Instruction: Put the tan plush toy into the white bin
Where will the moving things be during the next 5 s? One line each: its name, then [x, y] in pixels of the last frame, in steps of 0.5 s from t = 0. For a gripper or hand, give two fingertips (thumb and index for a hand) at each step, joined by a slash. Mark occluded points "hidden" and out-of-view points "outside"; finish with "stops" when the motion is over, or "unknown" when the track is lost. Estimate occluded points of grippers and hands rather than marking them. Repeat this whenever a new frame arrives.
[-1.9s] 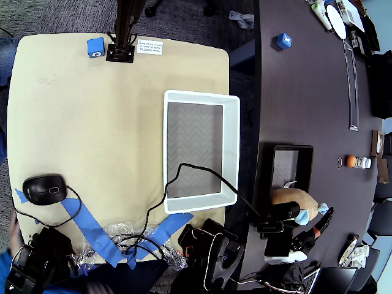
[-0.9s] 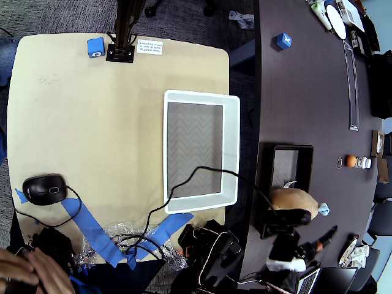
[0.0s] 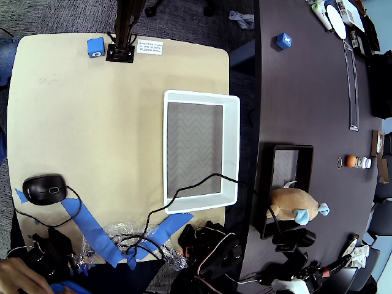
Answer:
robot gripper: [351, 255]/[308, 240] [348, 256]/[306, 243] [346, 231]/[312, 225] [346, 221]/[314, 221] [347, 211]/[316, 217] [337, 208]/[307, 215] [328, 199]/[301, 211] [319, 194]/[296, 208] [311, 197]/[294, 208] [303, 199]/[293, 207] [301, 200]/[293, 208]
operator's left hand: [26, 293]/[53, 292] outside outside outside [77, 292]/[123, 282] [82, 288]/[124, 269] [88, 277]/[129, 250] [93, 269]/[130, 239] [95, 268]/[124, 241] [98, 267]/[118, 242] [91, 281]/[116, 258]
operator's right hand: outside outside outside outside [101, 293]/[110, 288] [103, 293]/[107, 280] [111, 292]/[115, 277] [118, 292]/[121, 275] [122, 292]/[124, 274] [127, 292]/[127, 273] [122, 290]/[121, 270]

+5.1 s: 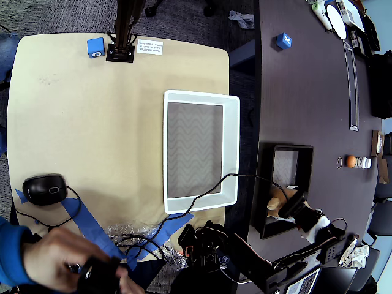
tan plush toy: [294, 204] [312, 206] [322, 191] [286, 176] [241, 169] [225, 162] [209, 154] [204, 151] [207, 151] stops
robot gripper: [301, 200]/[293, 208] [320, 202]/[312, 208] [336, 197]/[324, 199] [309, 189]/[294, 191] [262, 174]/[248, 182] [243, 164]/[230, 173] [224, 153]/[212, 164] [218, 149]/[207, 160] [222, 147]/[210, 159] [225, 137]/[208, 158] [235, 128]/[210, 160]
operator's left hand: [89, 284]/[116, 262] [73, 293]/[107, 285] [15, 282]/[44, 280] [1, 260]/[10, 251] outside outside outside outside outside outside outside
operator's right hand: [120, 289]/[119, 269] [92, 293]/[101, 280] [37, 287]/[40, 264] [12, 275]/[9, 242] [0, 255]/[0, 225] [0, 240]/[1, 212] [0, 225]/[2, 199] [0, 219]/[4, 193] [0, 220]/[7, 194] [0, 227]/[7, 201] [1, 239]/[8, 213]

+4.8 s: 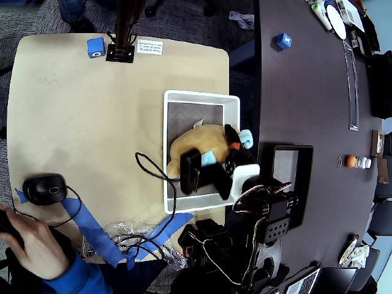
narrow white tray: [350, 13] [350, 13] [350, 13] [350, 13] [351, 12] [370, 7] [360, 52] [338, 120] [329, 168] [326, 178] [326, 178]
robot gripper: [227, 125]/[205, 157] [246, 132]/[217, 164] [265, 139]/[230, 171] [284, 146]/[242, 178] [312, 162]/[264, 185] [332, 183]/[286, 193] [333, 194]/[291, 197] stops
operator's left hand: outside outside outside [1, 242]/[13, 238] [1, 252]/[26, 249] [5, 266]/[40, 252] [12, 270]/[57, 257] [12, 271]/[56, 260] [10, 271]/[50, 257] [9, 271]/[48, 256] [10, 270]/[44, 252]
operator's right hand: [0, 235]/[7, 209] [3, 245]/[10, 218] [6, 254]/[13, 227] [9, 263]/[16, 235] [22, 270]/[25, 241] [41, 278]/[35, 250] [51, 287]/[51, 258] [52, 290]/[51, 255] [49, 283]/[47, 251] stops
second person's hand: outside outside outside outside outside outside [361, 20]/[369, 27] [349, 82]/[354, 93] [340, 130]/[346, 141] [344, 109]/[352, 119] outside

